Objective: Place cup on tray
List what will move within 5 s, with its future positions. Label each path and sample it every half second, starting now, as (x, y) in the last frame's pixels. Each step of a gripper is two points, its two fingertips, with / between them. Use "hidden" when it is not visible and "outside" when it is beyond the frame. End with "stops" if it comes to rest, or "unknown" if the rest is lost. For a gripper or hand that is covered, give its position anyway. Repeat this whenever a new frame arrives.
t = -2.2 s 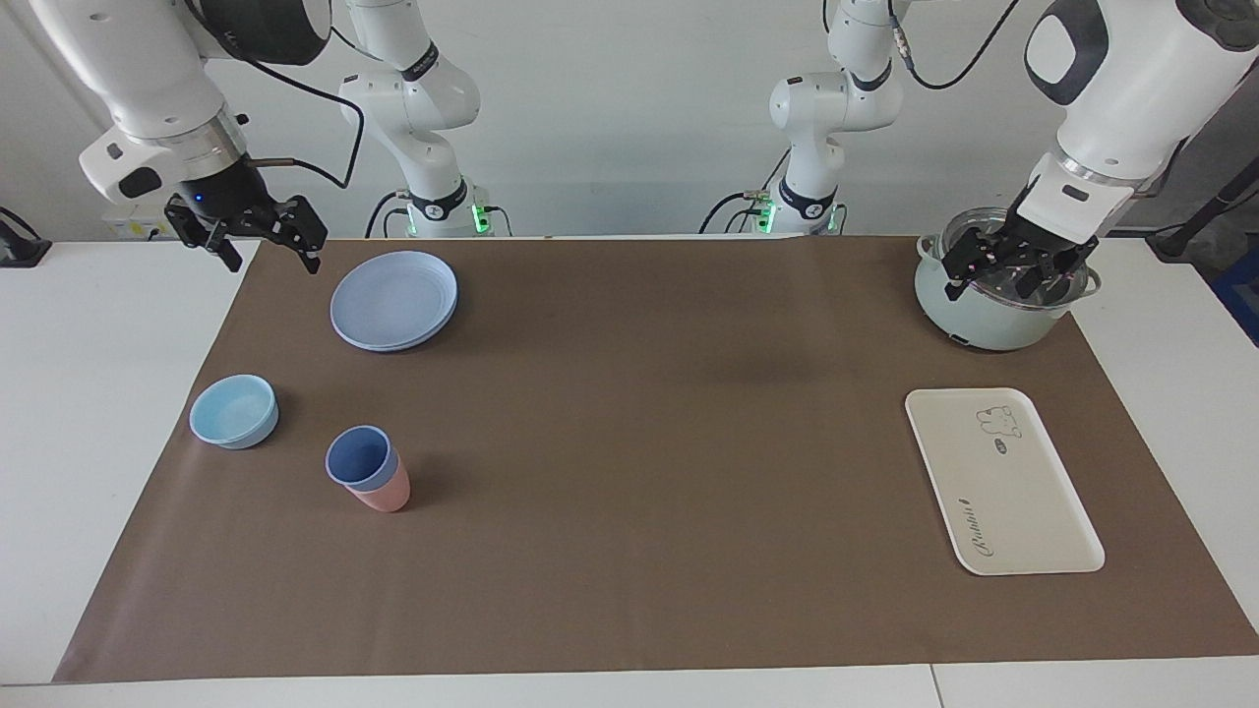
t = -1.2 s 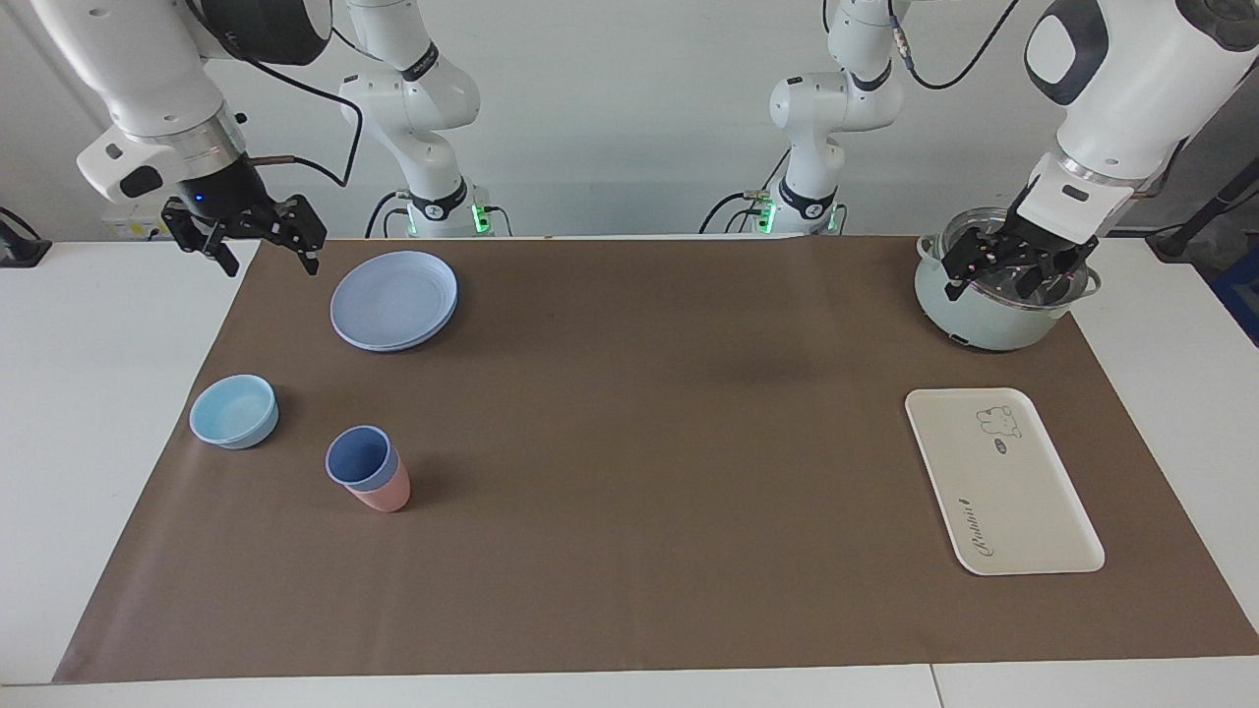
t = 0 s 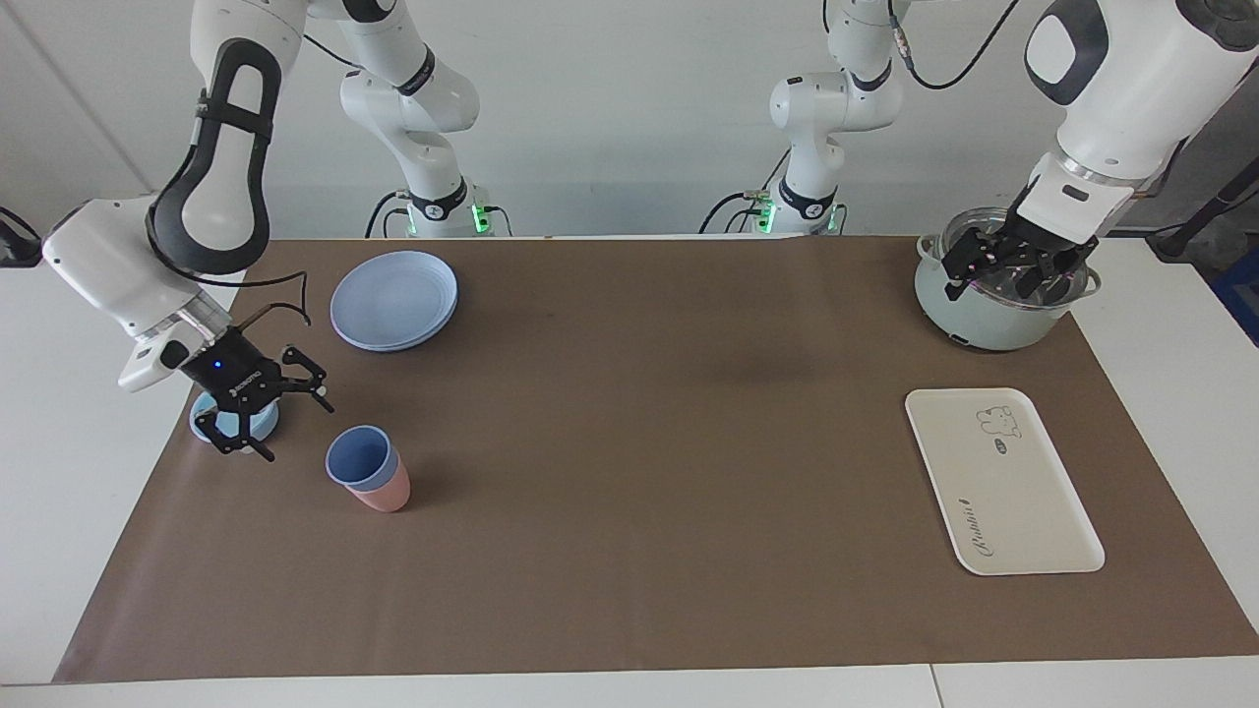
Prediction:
blue cup: (364, 462) (364, 462) (367, 464) (371, 464) (374, 460) (375, 460) (377, 458) (379, 459) (417, 442) (497, 430) (615, 402)
pink cup: (376, 478) (376, 478) (380, 478) (384, 477) (386, 476) (387, 475) (389, 474) (392, 474) (427, 452) (504, 441) (609, 406)
robot's left gripper: (955, 293)/(1021, 290) (955, 293)/(1021, 290) (955, 293)/(1021, 290) (955, 293)/(1021, 290) (955, 293)/(1021, 290) (955, 293)/(1021, 290) (955, 293)/(1021, 290) (955, 293)/(1021, 290) (953, 293)/(1019, 290) (928, 297)/(993, 297) (811, 358)/(866, 352)
robot's right gripper: (276, 460)/(331, 415) (307, 493)/(354, 446) (337, 504)/(380, 456) (356, 500)/(396, 451) (367, 499)/(405, 448) (377, 501)/(415, 450) (383, 499)/(416, 456) (376, 503)/(412, 459) (417, 481)/(462, 438) (543, 456)/(591, 422) (589, 433)/(637, 404)

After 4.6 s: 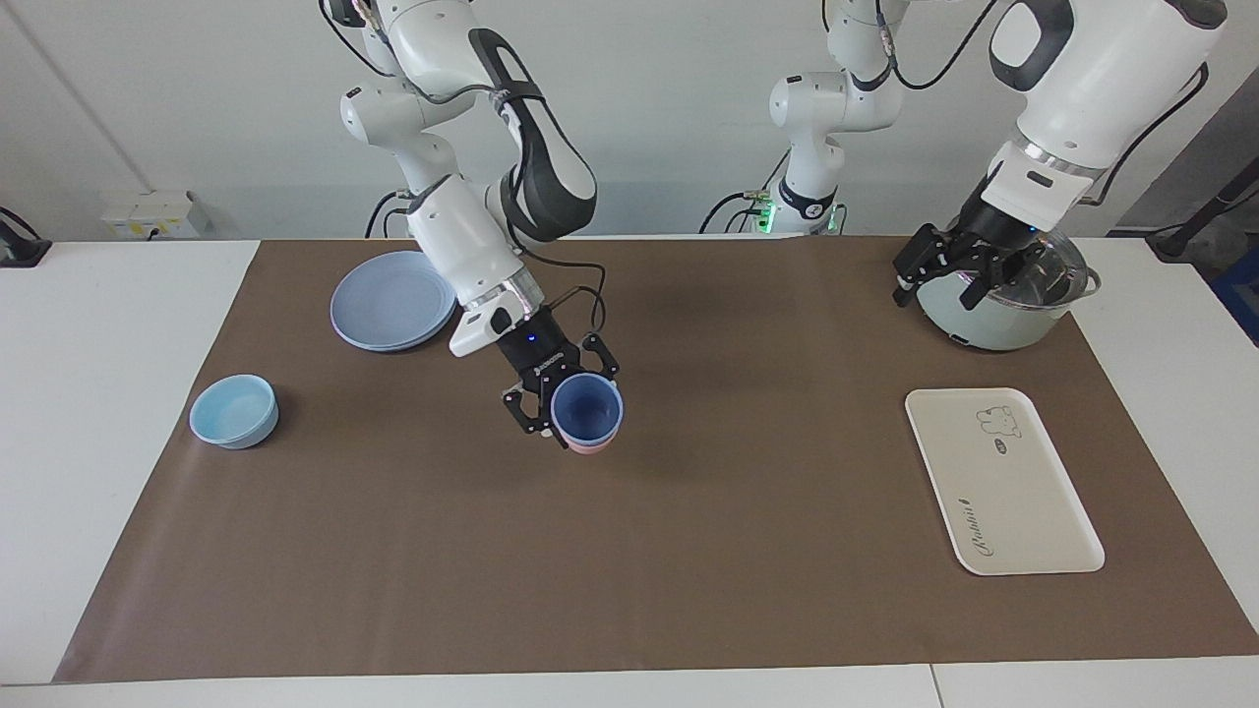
blue cup: (586, 409) (625, 398) (659, 376) (657, 374) (658, 374) (659, 370) (672, 370) (794, 402) (966, 425) (1041, 432) (1034, 444)
pink cup: (586, 421) (617, 400) (647, 379) (645, 378) (647, 378) (646, 379) (643, 383) (630, 394) (567, 434) (502, 468) (441, 478)
robot's left gripper: (903, 301)/(965, 302) (780, 386)/(833, 377) (700, 414)/(746, 408) (677, 404)/(724, 401) (660, 369)/(696, 370) (675, 369)/(684, 369) (685, 371)/(689, 371) (814, 403)/(816, 402) (1011, 418)/(1014, 418) (1070, 422)/(1074, 422) (1059, 437)/(1072, 434)
robot's right gripper: (568, 447)/(615, 413) (594, 427)/(643, 401) (626, 401)/(674, 379) (624, 399)/(672, 378) (622, 400)/(671, 379) (622, 400)/(671, 379) (621, 401)/(670, 379) (613, 405)/(663, 384) (527, 459)/(585, 438) (464, 495)/(521, 465) (390, 507)/(441, 467)

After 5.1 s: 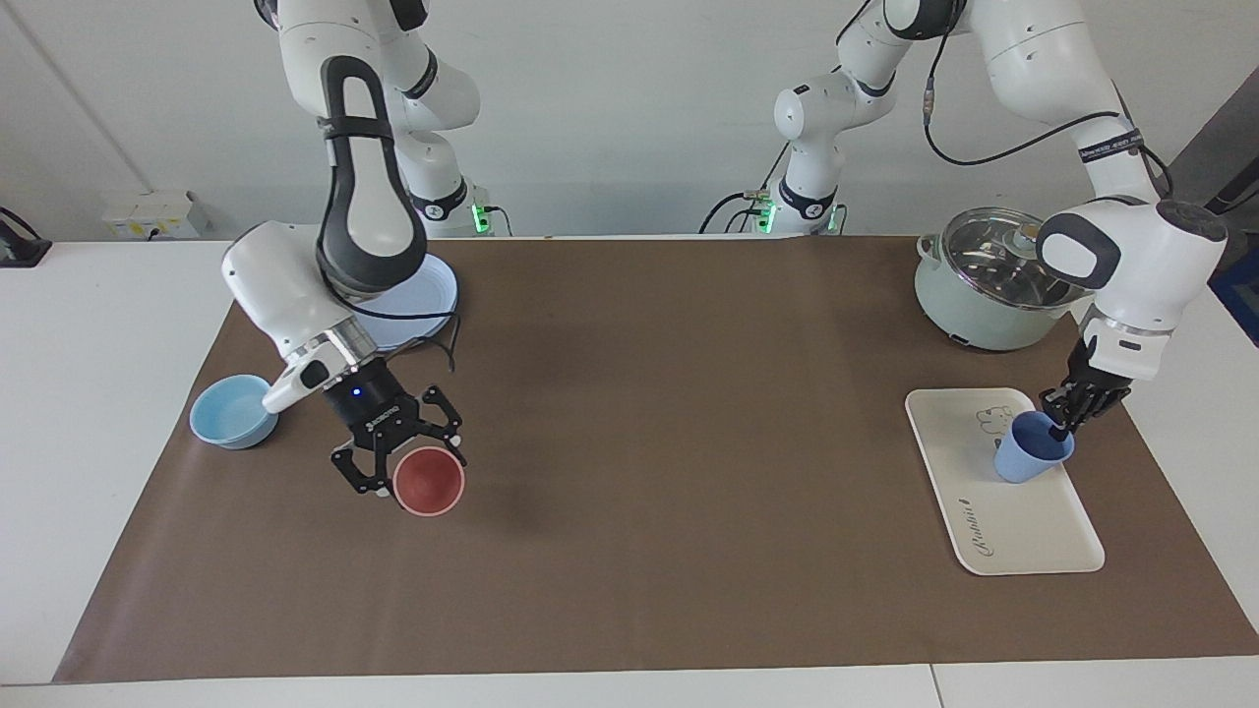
pink cup: (427, 480) (372, 476) (369, 472) (373, 464) (379, 459) stops
robot's left gripper: (1062, 438)/(1083, 433) (1031, 416)/(1090, 411) (973, 337)/(1041, 333) (961, 265)/(1027, 260) (966, 275)/(1033, 270) (973, 284)/(1041, 279) (974, 286)/(1043, 282) (973, 290)/(1043, 286) (973, 299)/(1042, 296) (959, 299)/(1027, 296) (959, 298)/(1026, 294)
robot's right gripper: (376, 506)/(426, 465) (365, 510)/(405, 463) (363, 503)/(397, 456) (367, 492)/(398, 446) (377, 488)/(407, 444) (371, 490)/(407, 438) (362, 482)/(400, 427) (342, 445)/(390, 389) (299, 424)/(368, 391) (280, 361)/(355, 352) (239, 271)/(312, 271)

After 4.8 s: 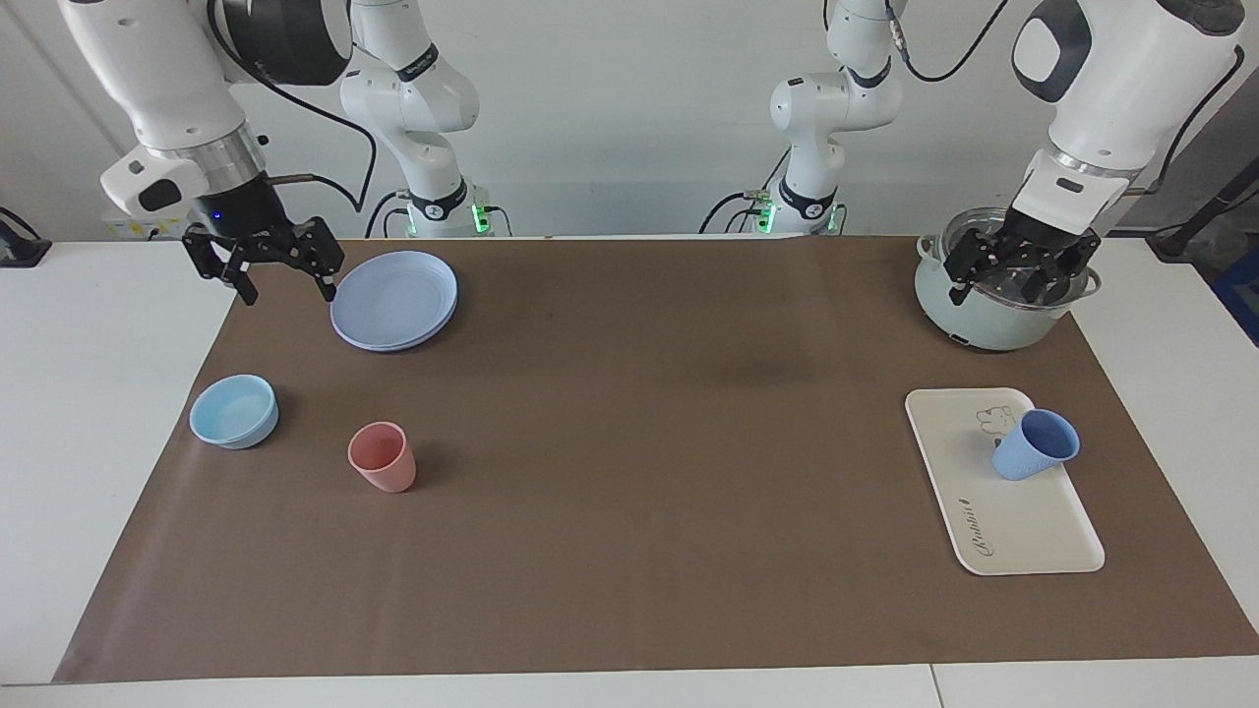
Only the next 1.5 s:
robot's right gripper: (253, 297)/(327, 294) (235, 261)/(308, 264) (250, 261)/(323, 263) (254, 251)/(327, 254)

